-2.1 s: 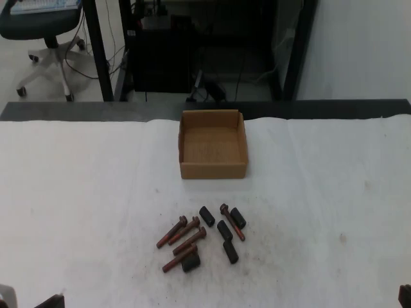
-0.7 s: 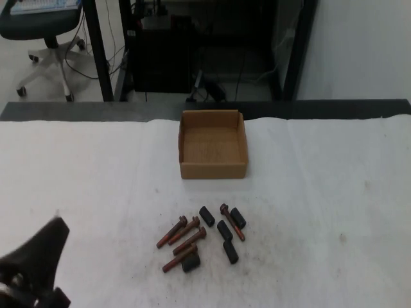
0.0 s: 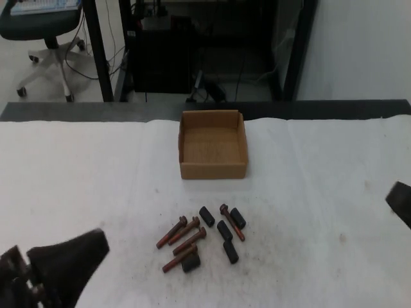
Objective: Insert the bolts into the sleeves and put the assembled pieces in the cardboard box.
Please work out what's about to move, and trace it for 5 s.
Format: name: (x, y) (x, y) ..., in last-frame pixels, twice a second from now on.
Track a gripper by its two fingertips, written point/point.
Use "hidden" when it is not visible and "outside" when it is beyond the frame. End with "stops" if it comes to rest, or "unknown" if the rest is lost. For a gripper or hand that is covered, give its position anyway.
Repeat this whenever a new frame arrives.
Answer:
rusty bolt: (173, 232) (173, 232) (173, 232) (173, 232) (173, 232) (173, 232) (173, 232) (175, 231) (179, 228) (138, 125) (88, 87)
left gripper: (100, 230)/(106, 244) (133, 179)/(138, 187) (169, 179)/(176, 184) (171, 221)/(183, 230) (168, 225)/(181, 234) (169, 222)/(182, 232) (168, 228)/(181, 238) (172, 226)/(183, 234) (178, 222)/(186, 228) (138, 112)/(144, 120) (89, 71)/(95, 80)
right gripper: (388, 198)/(396, 185) (353, 174)/(353, 163) (308, 170)/(308, 159) (309, 166)/(309, 155) (309, 166)/(309, 155) (309, 166)/(309, 155) (309, 166)/(309, 155) (309, 166)/(309, 155) (309, 166)/(309, 155) (287, 197)/(287, 187) (249, 222)/(256, 213)

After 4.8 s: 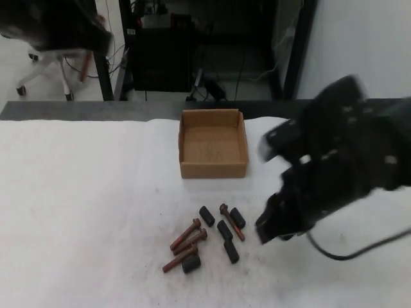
rusty bolt: (92, 49) (81, 144) (76, 202) (77, 203) (78, 204) (78, 204) (78, 204) (78, 204) (89, 133) (119, 39) (152, 30)
black sleeve: (207, 216) (207, 216) (207, 216) hidden hidden hidden hidden hidden hidden (264, 109) (240, 137)
left gripper: (92, 33)/(98, 42) (85, 127)/(91, 136) (81, 184)/(87, 192) (82, 185)/(88, 193) (83, 185)/(89, 194) (83, 185)/(89, 194) (83, 185)/(89, 194) (83, 185)/(89, 194) (91, 114)/(95, 125) (114, 27)/(119, 32) (145, 10)/(150, 16)
right gripper: (260, 233)/(265, 222) (233, 207)/(242, 199) (214, 198)/(225, 192) (206, 214)/(220, 207) (203, 221)/(217, 213) (202, 221)/(215, 214) (201, 221)/(214, 214) (201, 221)/(212, 215) (207, 152)/(215, 145) (237, 118)/(244, 106) (233, 154)/(240, 139)

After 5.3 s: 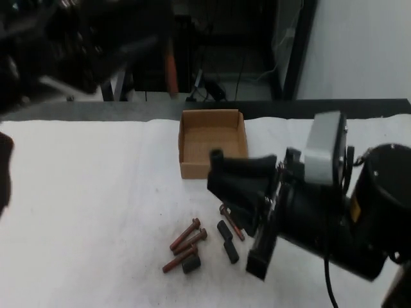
rusty bolt: (169, 53) (173, 49) (177, 46) (181, 51) (184, 62) (189, 91) (196, 125) (199, 126) (205, 130) (211, 133) (212, 138)
black sleeve: (217, 164) (207, 144) (196, 124) (191, 119) (191, 122) (192, 121) (194, 118) (199, 117) (204, 122) (209, 127) (210, 133)
left gripper: (164, 19)/(169, 31) (167, 17)/(172, 30) (170, 15)/(175, 28) (174, 25)/(179, 37) (179, 40)/(184, 52) (184, 56)/(190, 74) (177, 51)/(186, 74) (155, 51)/(163, 71) (139, 124)/(145, 141) (123, 198)/(126, 210) (130, 195)/(132, 206)
right gripper: (211, 182)/(218, 166) (201, 163)/(208, 145) (190, 145)/(198, 124) (186, 140)/(194, 119) (185, 142)/(194, 121) (184, 140)/(194, 120) (186, 136)/(195, 117) (191, 131)/(201, 116) (198, 131)/(207, 122) (205, 131)/(214, 127) (219, 91)/(231, 88)

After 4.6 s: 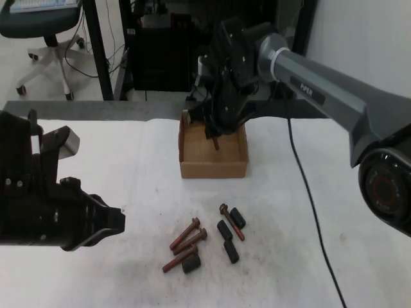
rusty bolt: (212, 134) (212, 139) (213, 143) stops
rusty bolt: (186, 234) (186, 234) (186, 234) (186, 234) (186, 234) (186, 234) (186, 234) (186, 234) (186, 234) (192, 223) (161, 214)
black sleeve: (210, 128) (210, 134) (211, 139) stops
left gripper: (119, 213)/(122, 224) (132, 191)/(135, 201) (149, 172)/(152, 182) (181, 178)/(188, 185) (187, 211)/(197, 219) (185, 225)/(197, 233) (185, 228)/(196, 235) (184, 230)/(195, 238) (184, 231)/(194, 239) (191, 218)/(199, 224) (163, 204)/(168, 211)
right gripper: (206, 132)/(215, 128) (223, 81)/(235, 78) (252, 68)/(265, 64) (332, 206)/(331, 194) (352, 249)/(352, 236) (353, 256)/(353, 242) (353, 257)/(353, 243) (353, 257)/(353, 243) (353, 257)/(353, 243) (347, 235)/(347, 222) (309, 233)/(311, 222)

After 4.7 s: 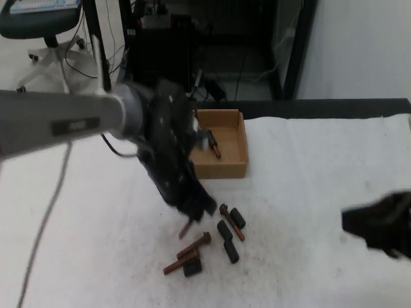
rusty bolt: (194, 219) (139, 211) (83, 203) (81, 207) (80, 209) (80, 209) (80, 200) (81, 186) (82, 171) (154, 49) (170, 12)
black sleeve: (231, 252) (231, 252) (231, 252) (231, 252) (231, 252) (231, 252) (228, 248) (223, 241) (219, 234) (213, 125) (213, 164)
left gripper: (193, 212)/(200, 218) (143, 198)/(147, 206) (92, 184)/(94, 195) (90, 189)/(91, 201) (89, 192)/(90, 204) (89, 192)/(90, 204) (89, 182)/(90, 194) (89, 166)/(91, 177) (89, 150)/(91, 160) (153, 21)/(157, 35) (163, 0)/(168, 1)
right gripper: (344, 226)/(344, 213) (285, 238)/(290, 229) (225, 250)/(235, 244) (219, 244)/(232, 239) (223, 252)/(237, 246) (226, 255)/(239, 249) (223, 249)/(235, 244) (219, 243)/(230, 238) (215, 237)/(225, 232) (207, 141)/(215, 126) (205, 183)/(214, 166)

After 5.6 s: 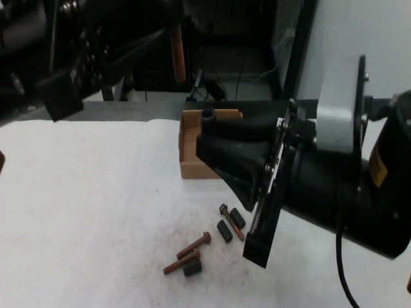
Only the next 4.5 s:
rusty bolt: (175, 32) (192, 43) (194, 47) (195, 55) (197, 59) (200, 77) (202, 106) (200, 104) (197, 101) (196, 100)
black sleeve: (208, 126) (201, 135) (200, 124) (200, 122) (200, 119) (201, 105) (201, 98) (198, 97) (196, 95) (194, 94)
left gripper: (172, 0)/(177, 13) (189, 16)/(194, 31) (191, 19)/(196, 35) (192, 30)/(197, 45) (193, 33)/(198, 49) (196, 46)/(201, 64) (196, 55)/(201, 82) (177, 93)/(181, 114) (158, 132)/(160, 146) (146, 155)/(148, 166)
right gripper: (200, 147)/(209, 127) (194, 157)/(203, 136) (193, 148)/(203, 127) (193, 144)/(204, 122) (193, 141)/(203, 119) (191, 127)/(203, 105) (189, 119)/(203, 98) (190, 110)/(202, 96) (190, 102)/(200, 94) (190, 97)/(200, 93)

